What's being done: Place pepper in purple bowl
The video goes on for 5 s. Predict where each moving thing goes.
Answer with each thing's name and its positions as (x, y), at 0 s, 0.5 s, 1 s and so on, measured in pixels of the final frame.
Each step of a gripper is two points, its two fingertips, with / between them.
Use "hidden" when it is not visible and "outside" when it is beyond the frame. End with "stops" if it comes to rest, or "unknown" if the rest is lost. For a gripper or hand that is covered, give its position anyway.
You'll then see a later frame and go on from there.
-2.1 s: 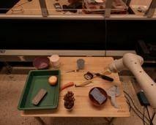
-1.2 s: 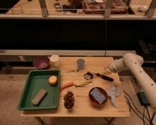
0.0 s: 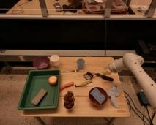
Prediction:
robot's right gripper: (105, 68)/(102, 74) (99, 68)/(98, 74) (91, 68)/(91, 75) (93, 65)/(95, 79) (93, 65)/(95, 79) (91, 64)/(94, 79) (85, 64)/(88, 79) (77, 65)/(82, 80) (71, 70)/(76, 83) (68, 76)/(74, 88) (69, 77)/(74, 89)

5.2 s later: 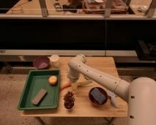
orange-red chili pepper: (67, 86) (66, 87) (66, 87) (67, 83) (67, 77) (67, 76) (64, 69) (56, 58) (47, 51) (40, 52) (36, 55)
robot's right gripper: (69, 78)/(74, 90) (69, 79)/(74, 90) (70, 84)/(72, 87) (73, 82)/(73, 82) (75, 76)/(75, 77) (74, 76)/(74, 77) (72, 70)/(72, 71) (65, 57)/(65, 58) (54, 52)/(54, 53) (48, 51)/(48, 52) (43, 55)/(43, 55)

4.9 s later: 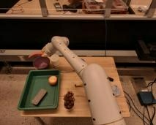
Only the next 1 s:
orange-red chili pepper: (36, 54) (35, 56) (34, 58)
robot's right gripper: (44, 54)/(44, 55) (42, 56)/(42, 57) (41, 53)/(42, 62)

